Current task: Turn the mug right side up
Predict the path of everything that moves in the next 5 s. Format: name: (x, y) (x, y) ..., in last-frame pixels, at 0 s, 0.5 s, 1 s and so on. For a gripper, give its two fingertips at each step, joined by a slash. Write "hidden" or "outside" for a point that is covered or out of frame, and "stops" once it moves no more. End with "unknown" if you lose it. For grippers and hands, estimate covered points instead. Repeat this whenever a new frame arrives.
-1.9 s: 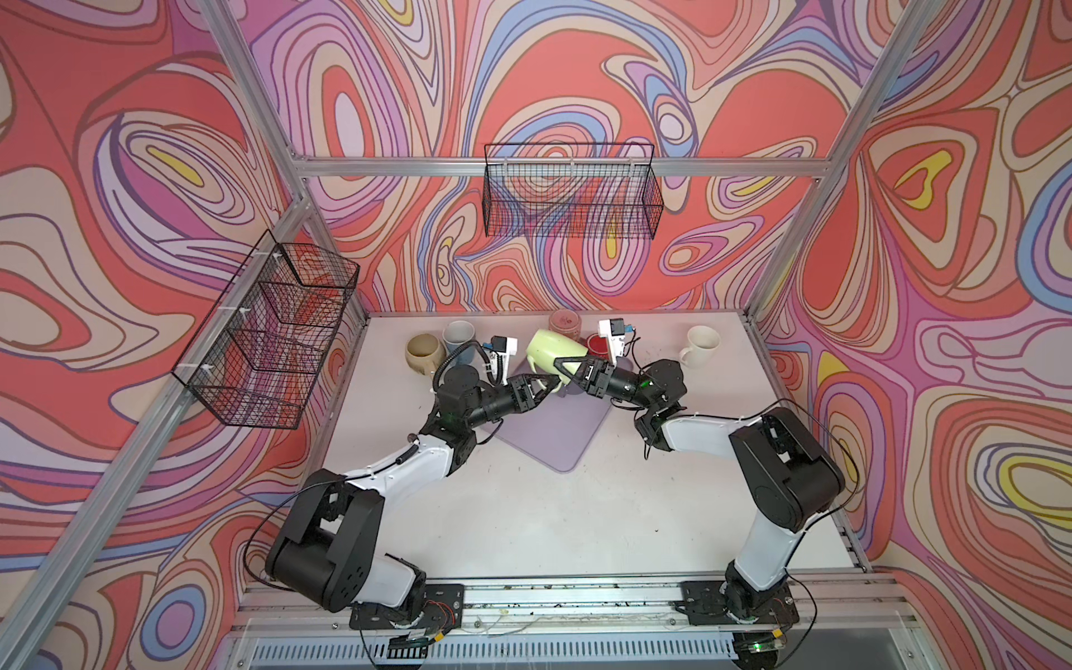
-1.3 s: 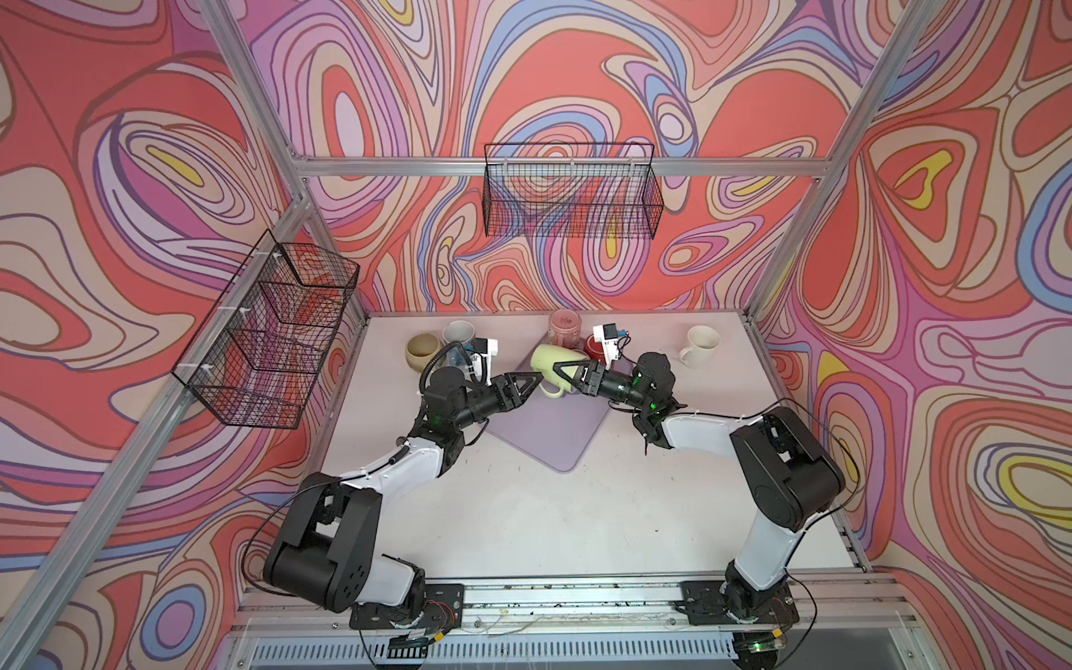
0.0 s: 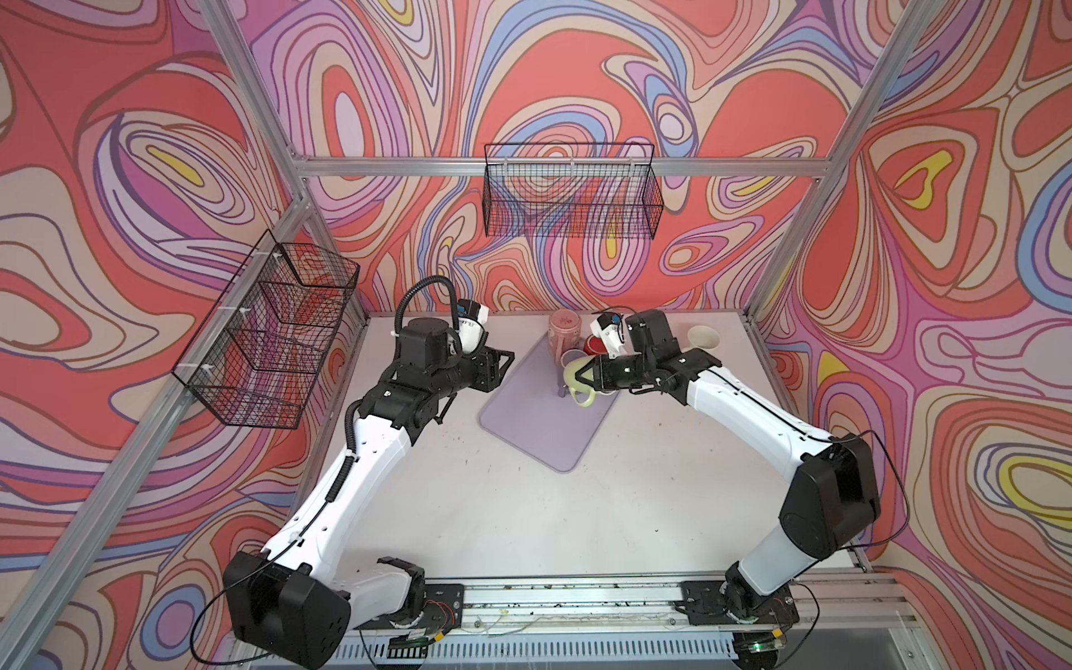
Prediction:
light green mug: (583, 375) (650, 379) (710, 374) (742, 367) (745, 360) (746, 356) (745, 354) (738, 355) stops
robot's right gripper: (577, 376)/(578, 376) (632, 379)/(633, 379) (687, 374)/(688, 374) (719, 367)/(721, 367) (725, 360)/(726, 360) (730, 358)/(731, 358) (729, 352)/(730, 352) (723, 355)/(724, 356) (721, 350)/(725, 352) (720, 342)/(727, 345) (721, 339)/(729, 342)

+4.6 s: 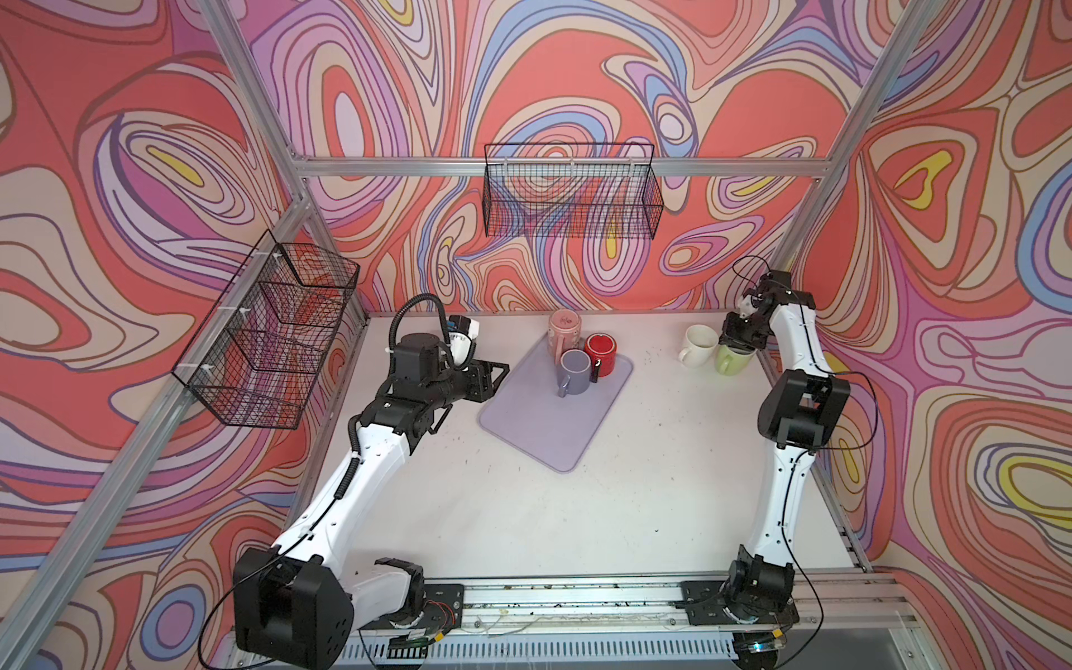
robot's left gripper: (492, 366)/(508, 368) (492, 366)/(508, 368) (494, 367)/(510, 369) (502, 374)/(519, 378) (507, 388)/(525, 392) (531, 402)/(550, 408) (550, 386)/(569, 393) (561, 381)/(576, 387) (564, 389)/(570, 391) (564, 395)/(568, 397) (562, 418)/(574, 423)
robot's right gripper: (720, 342)/(728, 345) (723, 337)/(730, 340) (729, 332)/(737, 335) (701, 361)/(708, 364) (681, 384)/(689, 387) (665, 402)/(672, 405) (663, 406)/(670, 409) (663, 408)/(669, 410) (663, 408)/(669, 410) (660, 411)/(667, 414) (657, 415)/(663, 417)

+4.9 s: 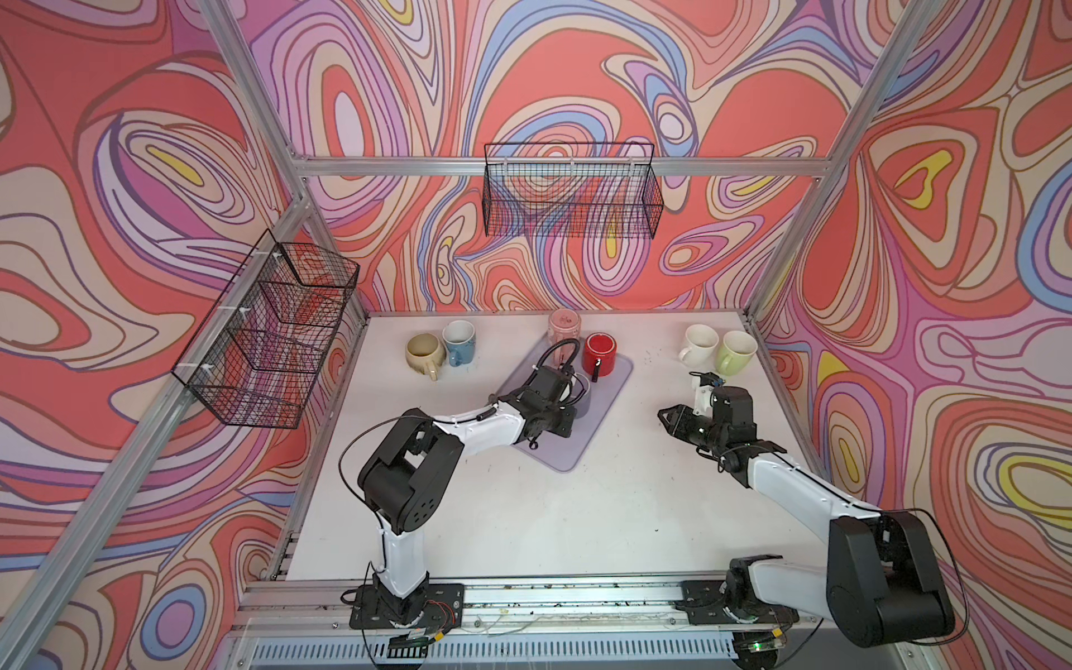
robot's left gripper: (564, 415)/(572, 418) (557, 393)/(575, 399) (476, 372)/(496, 374) (466, 383)/(486, 386) stops
robot's right gripper: (659, 414)/(665, 417) (644, 418)/(653, 421) (574, 411)/(596, 411) (559, 413)/(580, 416) (565, 418)/(579, 420) (574, 417)/(585, 417) (575, 420)/(584, 420) stops

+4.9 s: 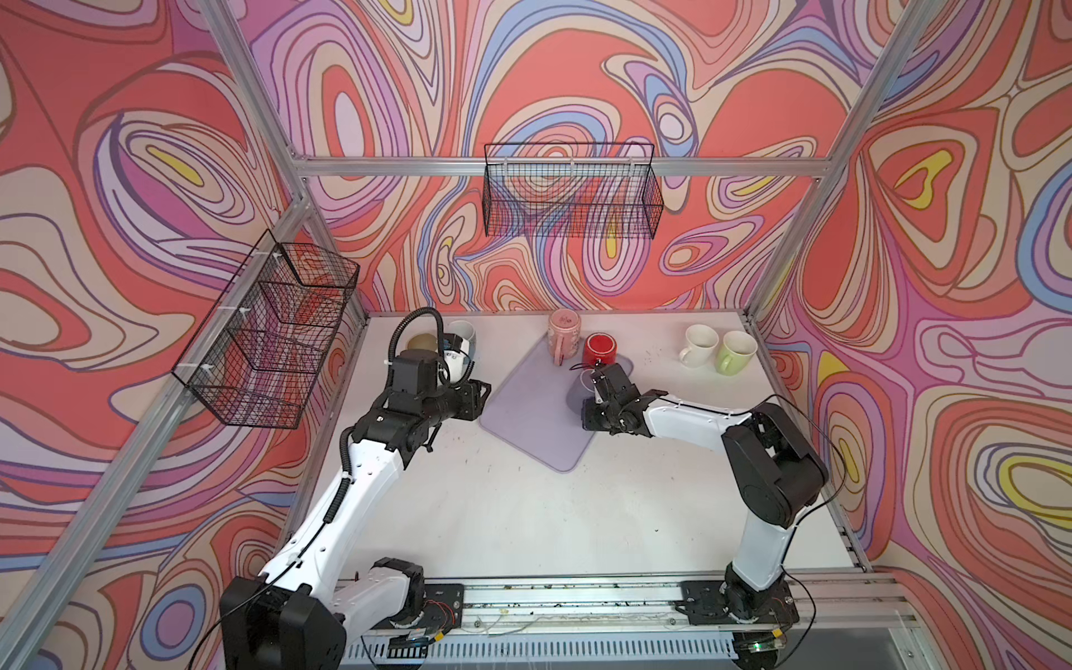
purple mug: (585, 390) (590, 380) (591, 369) (588, 361) (585, 356) (583, 355) (576, 356) (573, 357) (573, 357) (569, 359) (556, 361)
robot's left gripper: (471, 386)/(490, 388) (473, 387)/(491, 389) (497, 393)/(512, 394) (525, 386)/(537, 387) (549, 372)/(560, 375) (566, 367)/(575, 370) (576, 361)/(583, 364) (579, 362)/(582, 363) (581, 362)/(583, 363) (577, 362)/(578, 362) (563, 361)/(564, 362)
robot's right gripper: (585, 417)/(588, 418) (585, 408)/(588, 408) (586, 396)/(588, 397) (580, 385)/(581, 386) (579, 384)/(580, 385) (576, 386)/(576, 386) stops

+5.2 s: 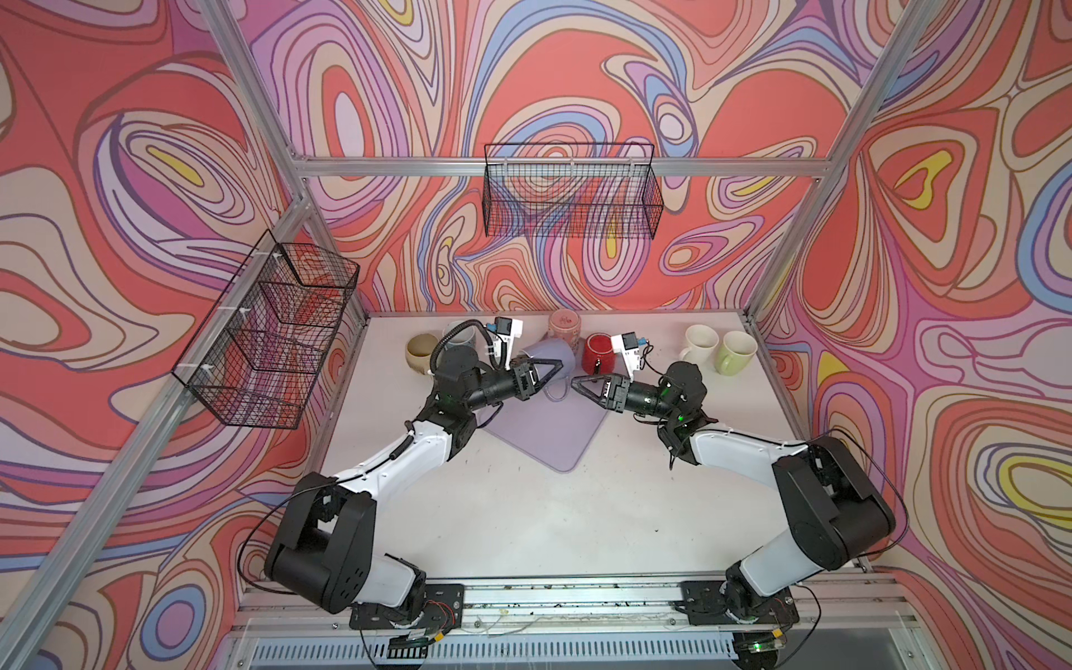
purple mug: (551, 362) (522, 353) (508, 347) (500, 341) (499, 335) (497, 338) (495, 343) stops
robot's left gripper: (559, 364)/(561, 364) (535, 356)/(537, 357) (522, 351)/(525, 351) (516, 340)/(518, 340) (515, 338)/(518, 339) (512, 337)/(515, 338) (511, 346)/(514, 347) stops
robot's right gripper: (572, 382)/(573, 381) (582, 366)/(588, 368) (586, 372)/(595, 375) (583, 376)/(592, 380) (580, 369)/(587, 373) (571, 374)/(579, 378) stops

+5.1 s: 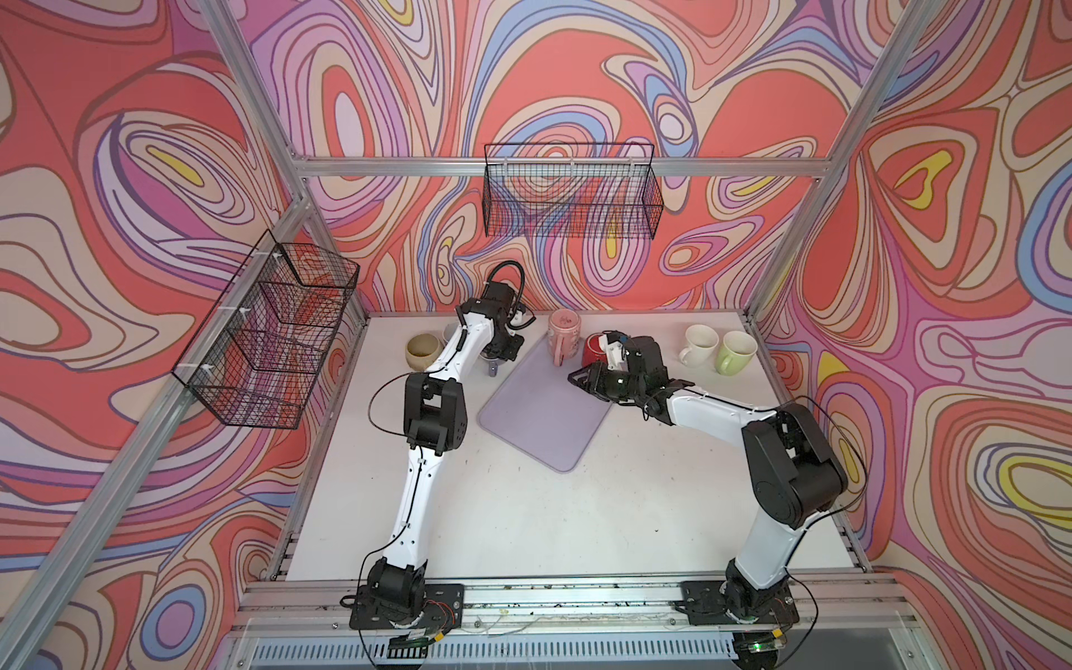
robot's left gripper: (508, 354)/(511, 355) (508, 355)/(510, 356) (506, 352)/(511, 353) (505, 350)/(512, 352) (503, 347)/(512, 350) (501, 327)/(514, 332) (521, 332)/(538, 338) (546, 355)/(562, 360) (554, 355)/(570, 359) stops
robot's right gripper: (568, 377)/(576, 381) (568, 377)/(576, 381) (568, 377)/(576, 381) (568, 377)/(576, 381) (567, 378)/(575, 382) (568, 379)/(576, 383) (579, 373)/(588, 378) (603, 360)/(613, 364) (609, 359)/(620, 364) stops

